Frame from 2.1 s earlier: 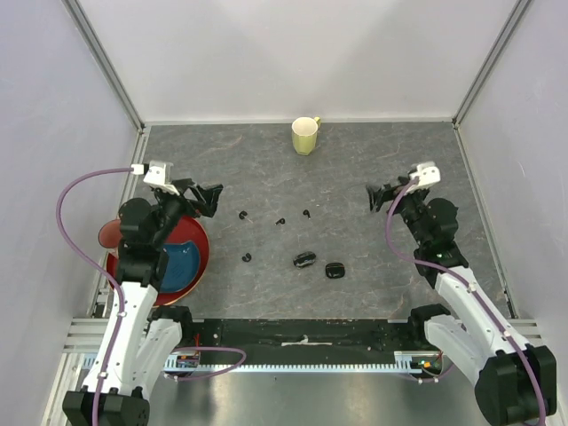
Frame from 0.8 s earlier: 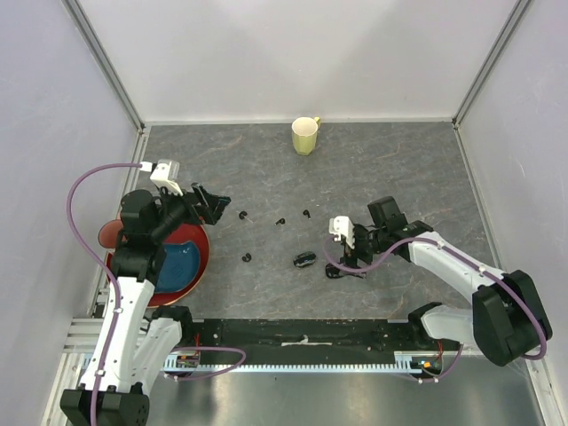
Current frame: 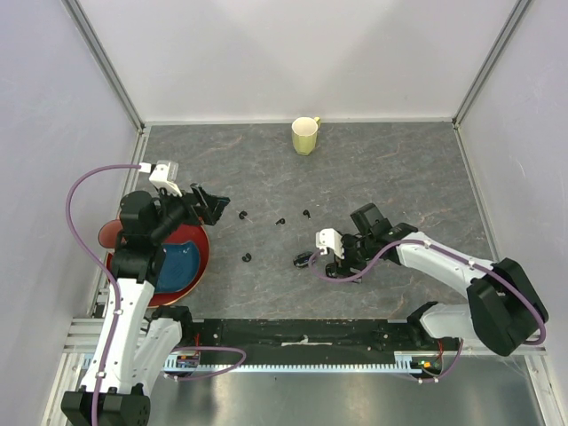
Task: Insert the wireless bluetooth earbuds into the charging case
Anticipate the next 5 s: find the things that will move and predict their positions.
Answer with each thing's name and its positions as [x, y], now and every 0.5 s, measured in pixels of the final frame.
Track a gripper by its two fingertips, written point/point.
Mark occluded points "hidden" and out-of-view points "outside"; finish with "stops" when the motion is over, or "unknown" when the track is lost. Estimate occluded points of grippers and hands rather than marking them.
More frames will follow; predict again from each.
black charging case with gold rim: [335, 270] [335, 270] [334, 268] [334, 265] [326, 254] [310, 237] [300, 232] [294, 231] stops
robot's left gripper: [203, 196]/[227, 198] [203, 197]/[227, 199] [202, 197]/[226, 199] [202, 197]/[226, 198] [209, 201]/[230, 200] [260, 219]/[276, 224] [277, 229]/[290, 235] [286, 233]/[295, 240] [291, 237]/[296, 242] stops
robot's right gripper: [338, 280]/[336, 256] [337, 280]/[335, 259] [337, 280]/[336, 261] [336, 276]/[335, 262] [331, 258]/[332, 243] [309, 246]/[313, 231] [293, 240]/[300, 225] [290, 241]/[297, 226] [291, 244]/[297, 229] stops

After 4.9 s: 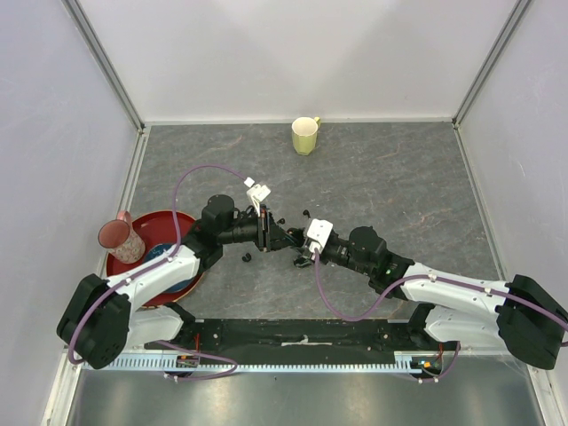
black charging case with gold rim: [296, 235] [291, 226] [286, 216] [282, 205] [283, 191] [277, 216] [280, 225] [281, 229] [280, 229] [281, 226] [281, 222]
robot's left gripper: [295, 240]/[298, 242] [297, 240]/[299, 242] [291, 233]/[294, 236] [284, 207]/[287, 212] [285, 193]/[289, 199] [279, 217]/[282, 223] [282, 225]/[284, 231] [284, 225]/[286, 232] [284, 225]/[286, 232] [283, 222]/[286, 232] [283, 219]/[287, 229]
robot's right gripper: [291, 246]/[298, 231] [291, 245]/[297, 230] [299, 235]/[320, 209] [311, 200]/[334, 199] [298, 190]/[312, 201] [301, 211]/[307, 229] [288, 211]/[292, 232] [277, 220]/[279, 237] [278, 221]/[279, 233] [279, 218]/[279, 230] [279, 216]/[279, 228]

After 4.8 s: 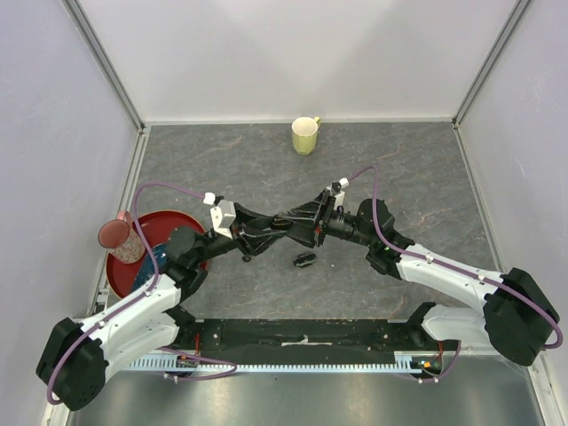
black charging case with gold rim: [281, 223] [281, 222] [281, 221] [279, 221] [268, 223] [267, 230] [270, 234] [269, 237] [265, 239] [262, 245] [258, 247]
robot's left gripper: [283, 221]/[287, 231] [284, 218]/[288, 229] [285, 217]/[288, 226] [285, 219]/[288, 225] [269, 223]/[272, 228] [275, 232]/[277, 238] [278, 234]/[279, 241] [276, 241]/[277, 249] [272, 242]/[273, 249] [268, 249]/[269, 256] [265, 251]/[266, 258]
robot's right gripper: [279, 216]/[279, 228] [279, 215]/[279, 228] [278, 215]/[277, 228] [278, 215]/[277, 228] [283, 203]/[291, 213] [274, 238]/[294, 231] [274, 237]/[295, 230] [273, 227]/[292, 222] [295, 197]/[312, 194] [315, 208]/[335, 207] [307, 206]/[322, 204]

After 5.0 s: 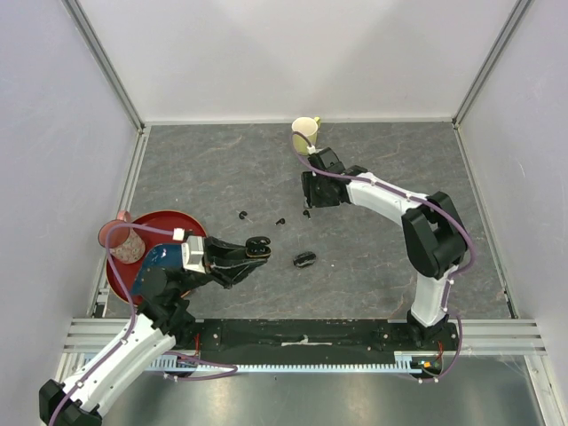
black earbud: [306, 213] [306, 213] [306, 213] [307, 214] [307, 214] [312, 219] [321, 228] [323, 231] [324, 231] [324, 231] hidden
robot's right gripper: [307, 206]/[322, 204] [304, 209]/[316, 208] [304, 211]/[313, 209] [303, 212]/[312, 210] [306, 211]/[311, 210] [309, 212]/[312, 211] [321, 227]/[327, 226] [321, 228]/[328, 227] [321, 228]/[328, 226] stops

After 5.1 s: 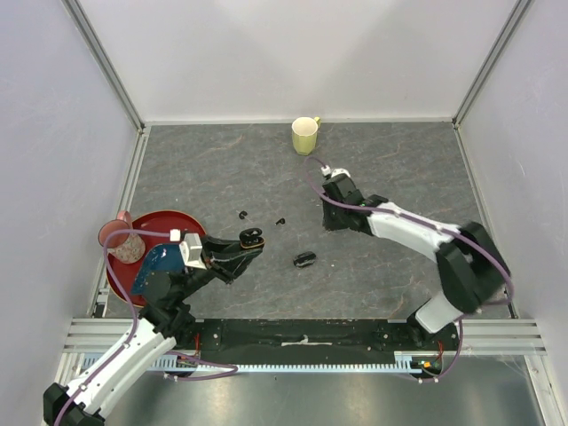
robot's right gripper: [326, 223]/[329, 223] [310, 205]/[313, 204] [285, 215]/[289, 214] [267, 226]/[270, 223] [262, 230]/[266, 228] [262, 229]/[266, 226] [260, 231]/[264, 228] [259, 232]/[262, 229] [258, 234]/[262, 231] [245, 241]/[265, 226] [272, 192]/[295, 187]

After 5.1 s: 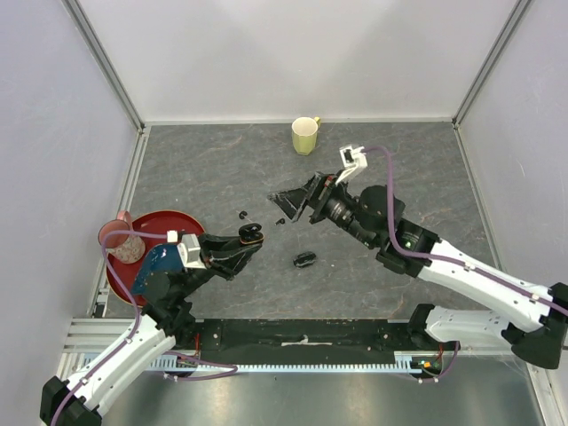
black charging case with gold rim: [251, 233] [252, 234] [253, 235] [254, 235] [253, 234] [252, 231] [251, 234] [247, 235] [246, 238] [242, 240] [240, 240]
robot's right gripper: [270, 195]/[291, 191] [254, 238]/[267, 242] [251, 239]/[260, 244] [252, 242]/[258, 245] [253, 241]/[259, 244] [251, 239]/[258, 241] [245, 242]/[259, 243] [253, 226]/[267, 226] [291, 191]/[308, 199] [289, 205]/[311, 214] [279, 214]/[297, 222]

